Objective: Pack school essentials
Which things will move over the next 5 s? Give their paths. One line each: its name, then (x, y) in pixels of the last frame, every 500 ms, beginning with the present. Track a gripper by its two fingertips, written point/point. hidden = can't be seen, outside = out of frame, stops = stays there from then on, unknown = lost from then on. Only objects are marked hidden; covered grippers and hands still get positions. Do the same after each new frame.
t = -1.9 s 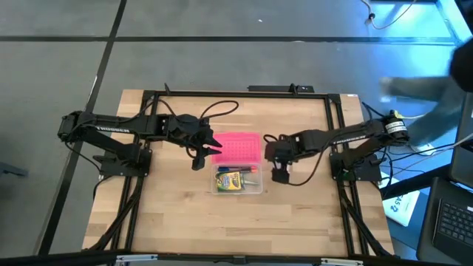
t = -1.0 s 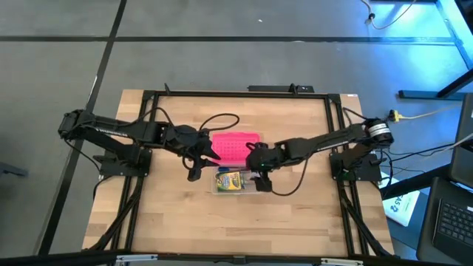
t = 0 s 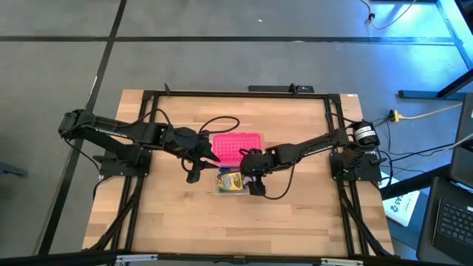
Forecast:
robot's left gripper: (220, 162)/(219, 167) (219, 163)/(218, 168) (219, 163)/(218, 168) (219, 163)/(218, 168) (219, 163)/(218, 168) (219, 163)/(218, 168) (219, 163)/(218, 168) (220, 163)/(218, 168) (219, 154)/(219, 159) (209, 139)/(211, 143) (208, 137)/(209, 138)
robot's right gripper: (246, 185)/(246, 170) (245, 185)/(245, 170) (245, 185)/(245, 170) (245, 184)/(246, 169) (244, 186)/(245, 168) (244, 187)/(243, 169) (244, 188)/(244, 170) (244, 171)/(247, 152) (247, 164)/(251, 151) (255, 141)/(256, 140) (268, 133)/(268, 133)

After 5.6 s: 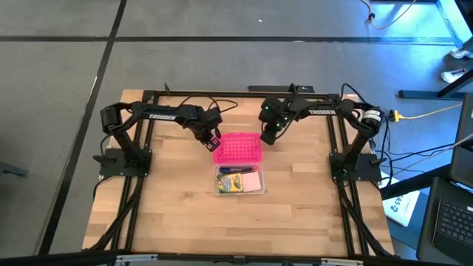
pencil box with pink lid: (238, 163) (238, 163) (238, 163) (238, 163) (237, 164) (237, 168) (236, 169) (236, 169) (236, 171) (236, 173) (235, 175)
pink sticky note pad: (251, 181) (251, 181) (251, 181) (251, 181) (249, 183) (248, 188) (248, 188) (248, 188) (247, 190) (245, 193) (244, 195)
robot's right gripper: (265, 133)/(265, 133) (262, 137)/(262, 137) (257, 134)/(257, 134) (263, 137)/(263, 137) (259, 139)/(259, 139) (258, 141)/(258, 141) (262, 142)/(262, 142) (260, 146)/(260, 146) (257, 145)/(257, 145) (257, 146)/(257, 145) (255, 152)/(255, 152)

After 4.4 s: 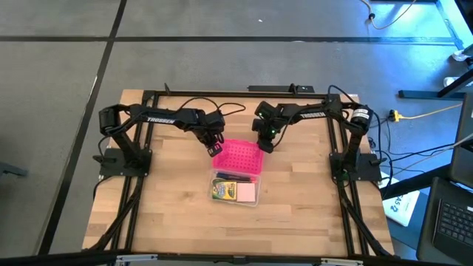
robot's left gripper: (215, 145)/(215, 145) (212, 145)/(212, 145) (207, 147)/(207, 147) (204, 162)/(204, 162) (201, 169)/(203, 171) (203, 176)/(206, 179) (205, 178)/(208, 180) stops

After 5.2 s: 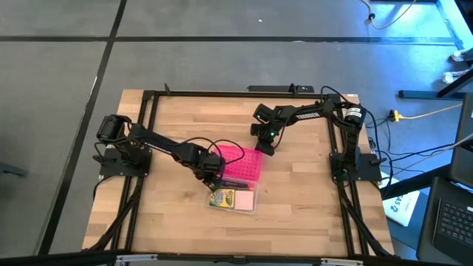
pencil box with pink lid: (234, 179) (234, 179) (232, 184) (230, 186) (227, 189) (225, 190) (225, 190) (225, 190) (225, 189) (223, 190) (219, 194)
pink sticky note pad: (244, 200) (243, 200) (239, 205) (234, 208) (230, 211) (227, 213) (226, 213) (226, 213) (225, 212) (224, 213) (222, 215)
robot's left gripper: (208, 178)/(211, 181) (208, 179)/(211, 182) (209, 178)/(211, 181) (209, 177)/(212, 180) (209, 176)/(212, 179) (207, 177)/(210, 180) (207, 177)/(210, 180) (206, 177)/(210, 181) (202, 174)/(205, 178) (201, 172)/(204, 175) (191, 156)/(195, 159)
robot's right gripper: (255, 152)/(255, 152) (254, 153)/(254, 152) (251, 159)/(251, 159) (250, 163)/(250, 163) (241, 172)/(241, 172) (241, 173)/(241, 173) (241, 173)/(241, 173) (240, 173)/(240, 173) (240, 173)/(240, 173) (240, 173)/(240, 173) (237, 172)/(236, 172)

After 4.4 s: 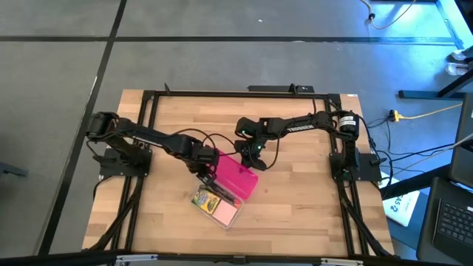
pencil box with pink lid: (224, 189) (220, 193) (216, 197) (213, 201) (211, 205) (211, 205) (212, 205) (215, 203) (219, 196) (221, 187) (223, 177)
robot's left gripper: (202, 172)/(205, 176) (194, 160)/(198, 163) (185, 149)/(189, 153) (185, 149)/(189, 152) (185, 153)/(189, 157) (191, 175)/(193, 180) (196, 194)/(197, 200) (195, 197)/(197, 202) (202, 181)/(205, 186) (211, 164)/(214, 168) (190, 150)/(193, 155)
robot's right gripper: (240, 173)/(240, 173) (238, 172)/(238, 172) (232, 181)/(232, 180) (228, 189)/(228, 189) (222, 200)/(222, 200) (227, 192)/(227, 192) (230, 185)/(230, 185) (230, 185)/(230, 185) (235, 186)/(235, 186) (234, 190)/(234, 190) (232, 198)/(232, 198)

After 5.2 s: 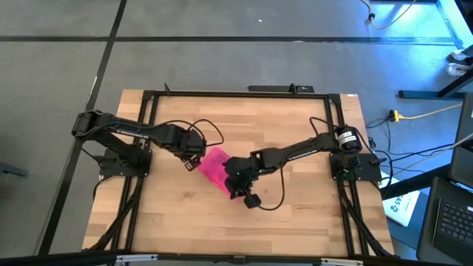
pencil box with pink lid: (223, 174) (225, 170) (226, 165) (228, 159) stops
robot's left gripper: (185, 149)/(188, 153) (190, 153)/(193, 157) (194, 158)/(197, 163) (201, 163)/(203, 168) (199, 162)/(201, 166) (186, 152)/(186, 153) (170, 132)/(170, 132) (154, 121)/(154, 121) (168, 128)/(168, 128) (179, 134)/(179, 134) (185, 142)/(185, 142)
robot's right gripper: (231, 198)/(231, 198) (235, 194)/(235, 194) (241, 189)/(241, 189) (242, 179)/(242, 179) (246, 170)/(246, 170) (253, 149)/(253, 148) (279, 134)/(279, 134) (306, 126)/(306, 126) (321, 127)/(321, 127) (314, 132)/(314, 132) (298, 143)/(298, 143)

